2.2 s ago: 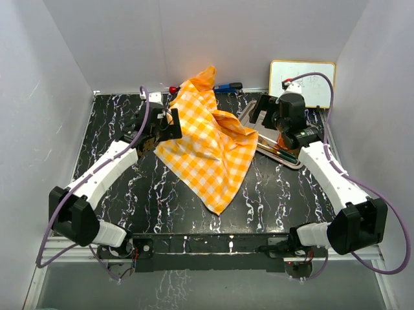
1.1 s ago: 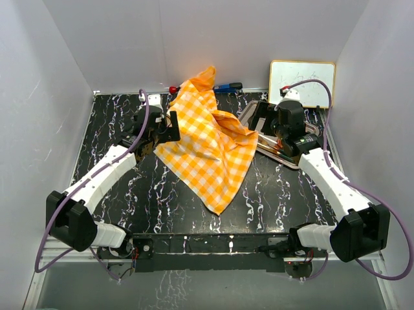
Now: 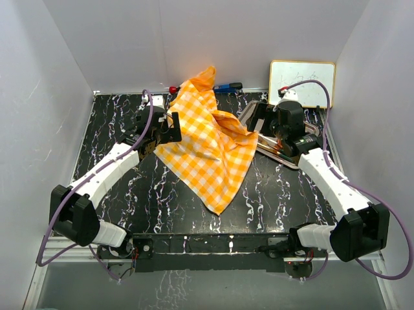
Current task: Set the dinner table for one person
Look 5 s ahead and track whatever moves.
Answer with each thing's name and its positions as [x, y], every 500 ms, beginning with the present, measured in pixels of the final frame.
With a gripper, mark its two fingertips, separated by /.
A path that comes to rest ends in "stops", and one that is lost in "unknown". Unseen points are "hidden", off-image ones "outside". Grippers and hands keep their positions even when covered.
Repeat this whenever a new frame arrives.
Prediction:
yellow checkered tablecloth: [207, 147] [207, 147] [207, 147] [207, 147] [208, 145] [254, 120] [234, 126] [210, 151] [219, 163] [226, 165] [226, 165]
robot's left gripper: [156, 134]/[179, 132] [164, 140]/[186, 140] [162, 139]/[184, 138] [163, 140]/[185, 139] [161, 141]/[183, 140] [159, 142]/[181, 140] [160, 138]/[182, 136] [141, 126]/[166, 121] [137, 127]/[162, 122] [173, 137]/[194, 137] [188, 133]/[206, 145]
robot's right gripper: [247, 121]/[270, 124] [229, 133]/[250, 134] [232, 124]/[254, 123] [228, 126]/[245, 124] [234, 125]/[236, 125] [255, 51]/[257, 51] [226, 65]/[227, 64] [224, 84]/[224, 82] [227, 109]/[228, 109] stops

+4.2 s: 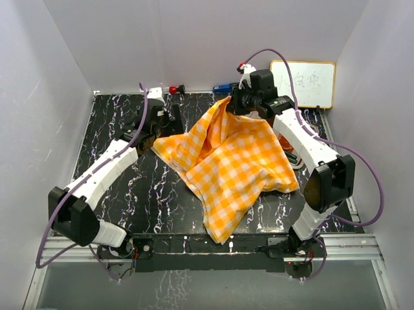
yellow checkered tablecloth: [226, 165] [226, 165] [226, 165] [226, 165] [225, 165] [205, 162] [198, 163] [183, 168] stops
robot's left gripper: [159, 127]/[183, 124] [180, 132]/[199, 139] [191, 142]/[210, 155] [173, 136]/[194, 145] [180, 135]/[181, 136] [153, 97]/[154, 97] [137, 100]/[138, 100] [120, 101]/[121, 101] [125, 105]/[126, 105] [129, 106]/[130, 106] [132, 107]/[133, 107]
robot's right gripper: [226, 108]/[227, 108] [225, 107]/[227, 107] [224, 109]/[225, 109] [223, 113]/[224, 113] [224, 113]/[225, 112] [218, 113]/[226, 111] [231, 126]/[245, 123] [249, 148]/[268, 146] [247, 162]/[264, 162] [253, 170]/[272, 172] [247, 166]/[261, 169]

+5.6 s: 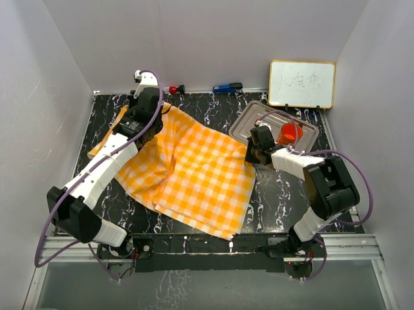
yellow checkered tablecloth: [181, 168] [197, 131] [188, 118] [184, 123] [176, 143] [190, 165] [185, 170] [179, 174] [175, 173] stops
robot's left gripper: [128, 108]/[129, 108] [112, 100]/[113, 100] [75, 97]/[76, 96] [46, 102]/[48, 101] [60, 106]/[61, 105] [109, 116]/[110, 116] [94, 132]/[95, 131] [91, 134]/[92, 134] [85, 135]/[92, 134] [81, 135]/[90, 133] [126, 105]/[139, 103]
robot's right gripper: [246, 157]/[248, 157] [267, 98]/[269, 98] [289, 93]/[291, 94] [327, 84]/[329, 85] [290, 106]/[292, 107] [268, 131]/[270, 131] [261, 132]/[263, 132] [253, 137]/[255, 137] [247, 137]/[251, 137] [254, 128]/[266, 129] [256, 108]/[272, 110]

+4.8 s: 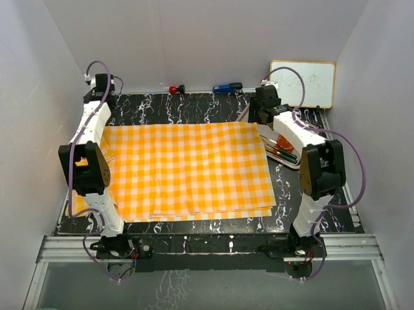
yellow checkered tablecloth: [175, 172] [174, 172] [173, 172] [168, 170] [162, 167] [157, 165] [153, 165] stops
robot's left gripper: [96, 120]/[108, 117] [144, 122]/[154, 121] [155, 134]/[165, 134] [164, 137]/[172, 137] [162, 136]/[166, 134] [145, 135]/[148, 133] [124, 140]/[128, 138] [128, 142]/[136, 138] [158, 113]/[166, 110] [184, 123]/[193, 121] [177, 132]/[187, 130]
robot's right gripper: [254, 118]/[269, 119] [250, 124]/[260, 124] [234, 156]/[237, 156] [233, 161]/[235, 161] [234, 163]/[236, 163] [232, 162]/[235, 162] [232, 153]/[237, 153] [228, 143]/[236, 143] [237, 118]/[250, 118] [271, 111]/[286, 113] [274, 125]/[288, 126]

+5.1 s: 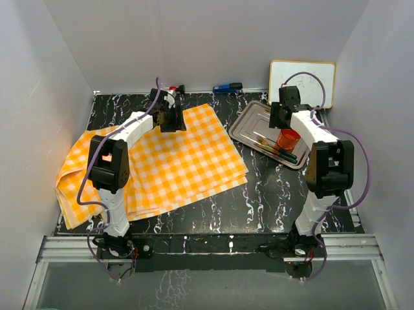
orange mug: [289, 138] [287, 139] [288, 139] [286, 115] [235, 112] [214, 114] [207, 123] [204, 126] stops
robot's left gripper: [176, 130]/[186, 129] [173, 130]/[183, 129] [169, 131]/[179, 130] [166, 131]/[177, 130] [159, 128]/[170, 126] [156, 129]/[167, 127] [156, 129]/[167, 127] [156, 130]/[167, 128] [155, 131]/[168, 128] [154, 131]/[168, 129] [168, 126]/[182, 123]
robot's right gripper: [275, 126]/[288, 127] [276, 134]/[280, 134] [280, 134]/[282, 134] [282, 106]/[284, 107] [224, 106]/[226, 106] [204, 109]/[206, 109] [198, 121]/[200, 121] [196, 124]/[198, 123] [189, 128]/[196, 126] [187, 114]/[196, 112] [237, 90]/[251, 90]

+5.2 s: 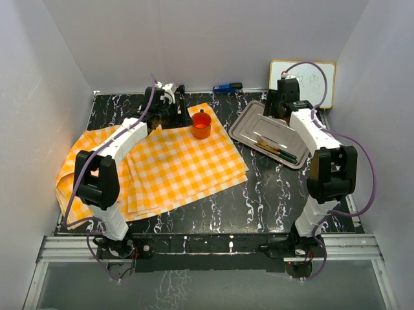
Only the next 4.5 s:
gold fork with green handle: [277, 149] [277, 149] [277, 149] [276, 148] [275, 148] [273, 146] [271, 142] [267, 137] [261, 132] [261, 132]
robot's left gripper: [180, 124]/[193, 122] [179, 125]/[193, 124] [179, 126]/[193, 124] [178, 125]/[192, 124] [176, 126]/[191, 126] [176, 128]/[190, 127] [174, 129]/[189, 128] stops
robot's right gripper: [267, 111]/[281, 114] [264, 135]/[278, 134] [272, 150]/[285, 148] [271, 155]/[284, 152] [269, 143]/[282, 140] [264, 135]/[273, 133] [260, 133]/[262, 133] [254, 129]/[255, 129] [247, 118]/[248, 118] [254, 117]/[264, 116]

